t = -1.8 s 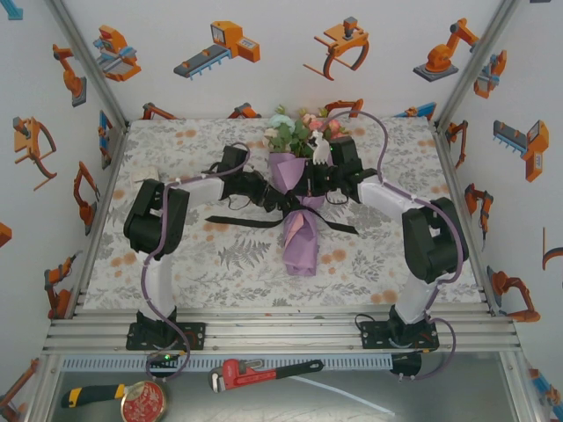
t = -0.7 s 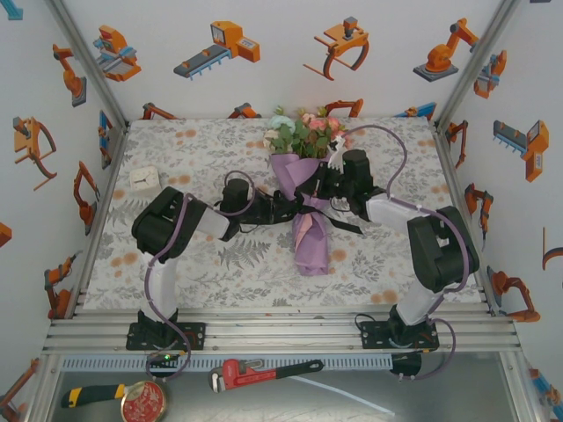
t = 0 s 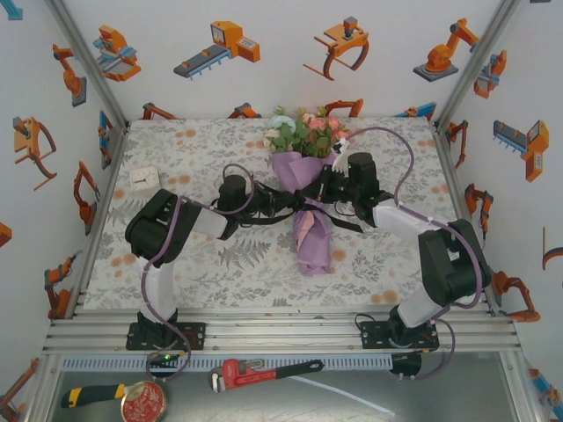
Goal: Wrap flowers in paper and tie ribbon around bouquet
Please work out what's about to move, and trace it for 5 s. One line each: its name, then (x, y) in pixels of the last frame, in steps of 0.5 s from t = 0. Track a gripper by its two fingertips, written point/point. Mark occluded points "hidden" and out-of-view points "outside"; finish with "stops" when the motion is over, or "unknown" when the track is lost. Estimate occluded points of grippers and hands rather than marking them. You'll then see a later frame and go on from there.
robot's left gripper: (288, 191)/(288, 191) (292, 186)/(292, 186) (291, 192)/(291, 192) (295, 191)/(295, 191) (301, 194)/(301, 194) (304, 190)/(304, 190) (306, 186)/(306, 186) (305, 187)/(305, 187) (302, 184)/(302, 184) (300, 189)/(300, 186) (280, 187)/(284, 182)
robot's right gripper: (307, 178)/(307, 178) (309, 182)/(309, 182) (309, 182)/(309, 182) (309, 181)/(309, 181) (303, 185)/(303, 185) (304, 184)/(307, 184) (310, 180)/(318, 181) (314, 186)/(322, 185) (308, 181)/(314, 179) (312, 185)/(312, 185) (323, 190)/(323, 190)

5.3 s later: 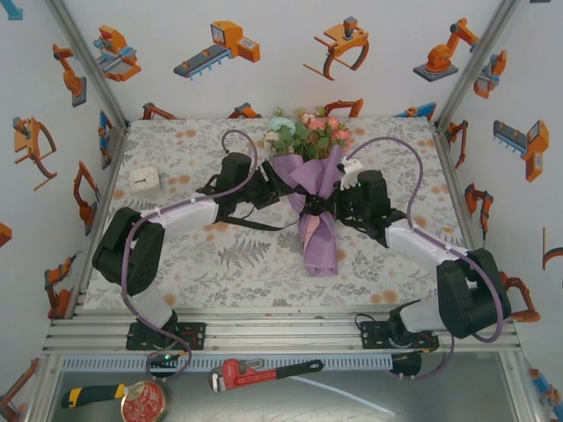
black ribbon: (299, 212) (299, 212) (299, 212) (299, 212) (304, 212) (307, 213) stops
robot's left gripper: (273, 186)/(285, 178) (287, 186)/(296, 177) (285, 179)/(297, 172) (285, 183)/(285, 183) (269, 185)/(269, 185) (279, 186)/(287, 181) (297, 193)/(302, 188) (305, 191)/(310, 184) (309, 189)/(309, 189) (296, 190)/(296, 190) (294, 190)/(297, 186)
robot's right gripper: (326, 191)/(326, 191) (325, 192)/(325, 192) (324, 193)/(324, 193) (327, 194)/(327, 194) (339, 194)/(339, 194) (327, 193)/(327, 193) (323, 193)/(323, 193) (322, 193)/(322, 193) (322, 193)/(322, 193) (336, 187)/(336, 187) (337, 187)/(337, 187)

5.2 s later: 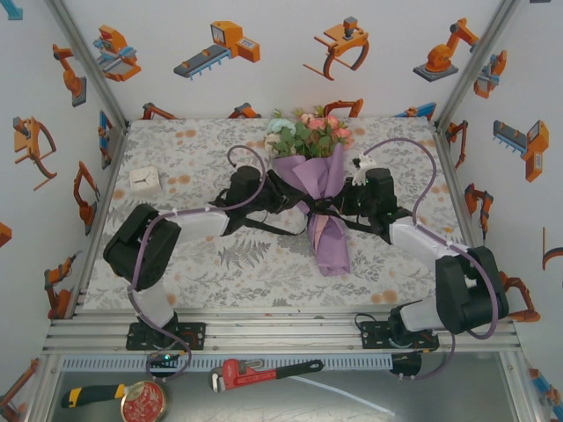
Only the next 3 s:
robot's left gripper: (288, 188)/(294, 182) (263, 184)/(273, 175) (277, 195)/(282, 188) (262, 192)/(262, 192) (245, 202)/(245, 202) (231, 205)/(239, 193) (160, 197)/(193, 190)
robot's right gripper: (337, 188)/(337, 188) (337, 189)/(337, 189) (336, 189)/(336, 189) (350, 189)/(350, 189) (377, 197)/(377, 197) (384, 192)/(395, 199) (396, 195)/(425, 206)

